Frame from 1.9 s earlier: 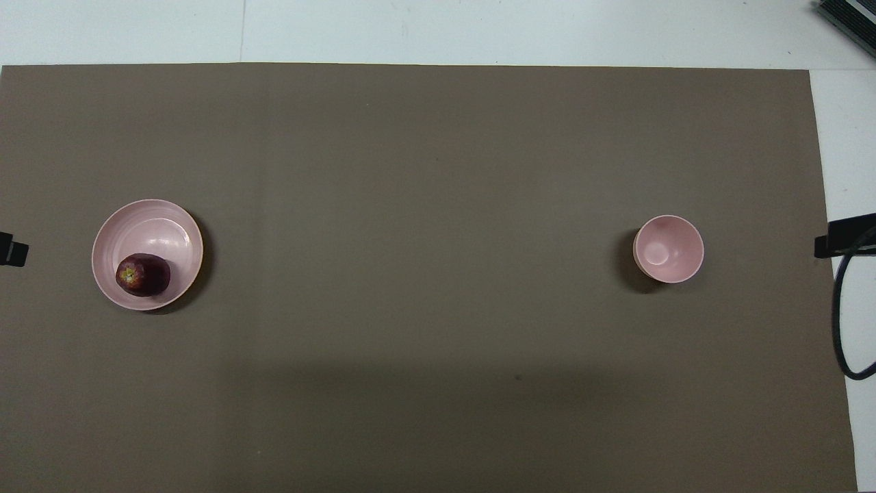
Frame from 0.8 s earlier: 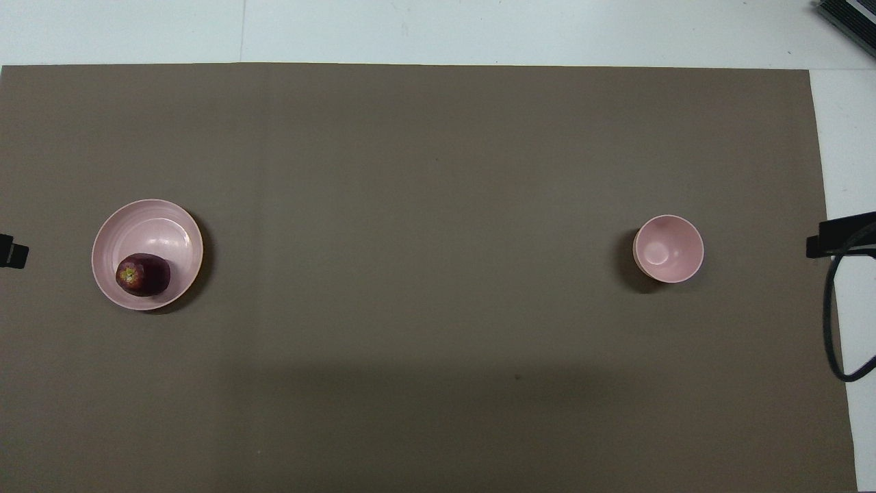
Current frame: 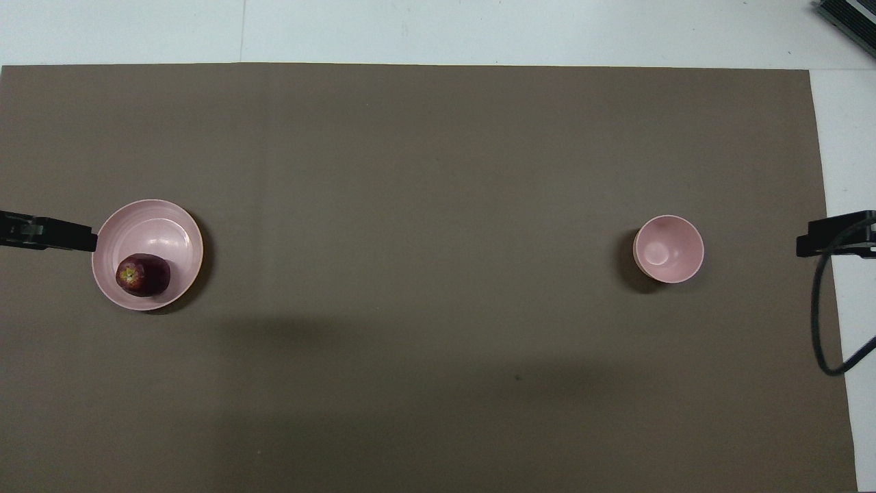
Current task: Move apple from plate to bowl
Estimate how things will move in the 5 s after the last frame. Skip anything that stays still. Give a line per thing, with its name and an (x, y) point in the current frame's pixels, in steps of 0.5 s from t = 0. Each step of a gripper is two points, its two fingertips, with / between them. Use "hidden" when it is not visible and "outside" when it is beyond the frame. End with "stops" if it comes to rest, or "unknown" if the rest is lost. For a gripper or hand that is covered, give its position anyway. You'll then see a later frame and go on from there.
dark red apple: (142, 275) (142, 275) (142, 275) (142, 275) (142, 275) (137, 267) (184, 249) (289, 249) (381, 246) (428, 230) (429, 205)
robot's left gripper: (86, 240)/(12, 234) (111, 249)/(48, 244) (127, 261)/(71, 258) (140, 271)/(87, 269) (153, 274)/(101, 271) (146, 269)/(111, 266) (160, 244)/(127, 243) (292, 239)/(267, 243) (389, 244)/(362, 251) (440, 224)/(412, 234) (430, 201)/(404, 213)
robot's right gripper: outside/(803, 247) (867, 248)/(788, 237) (849, 248)/(771, 239) (759, 229)/(692, 222) (722, 228)/(658, 223) (722, 225)/(658, 220) (710, 227)/(648, 219) (664, 233)/(614, 203) (575, 238)/(547, 179) (509, 212)/(507, 142) (475, 221)/(475, 151)

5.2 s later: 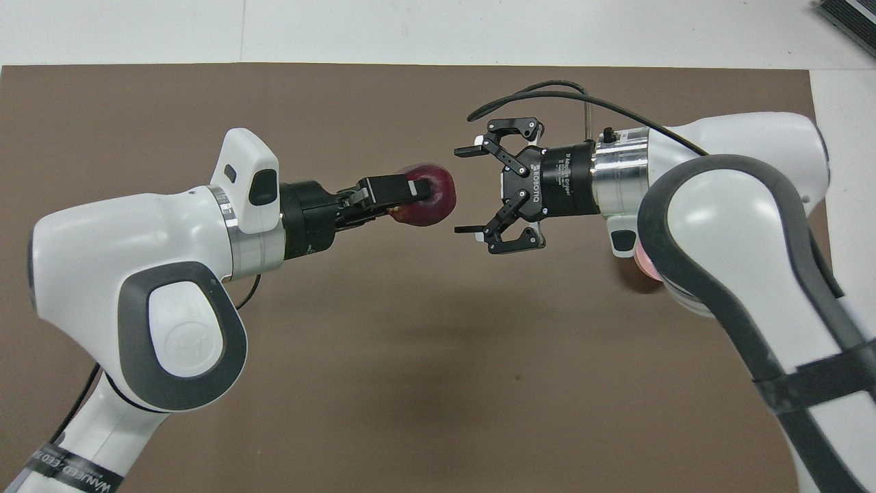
dark red apple: (422, 194) (428, 196) (430, 195) (441, 197) (484, 211) (564, 236) (636, 252) (663, 254) stops
robot's left gripper: (422, 187)/(396, 200) (427, 187)/(402, 201) (430, 186)/(404, 201) (435, 187)/(409, 202) (452, 191)/(416, 212) (429, 182)/(388, 204) (362, 227)/(308, 223) (292, 225)/(235, 222) (214, 203)/(149, 203) (103, 207)/(22, 211) (80, 226)/outside
robot's right gripper: (458, 226)/(458, 156) (445, 226)/(445, 155) (428, 222)/(428, 164) (434, 221)/(433, 165) (488, 233)/(476, 182) (570, 251)/(542, 217) (656, 248)/(616, 236) (689, 245)/(649, 239) (684, 242)/(645, 236) (681, 239)/(644, 233) (690, 236)/(642, 228)

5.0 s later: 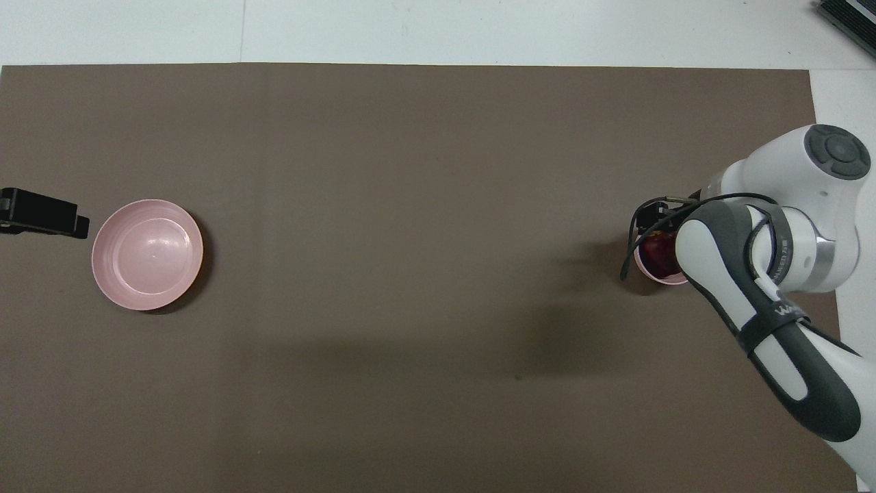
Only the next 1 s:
robot's right gripper: (690, 237)/(641, 229) (757, 213)/(696, 206) (871, 242)/(789, 232)

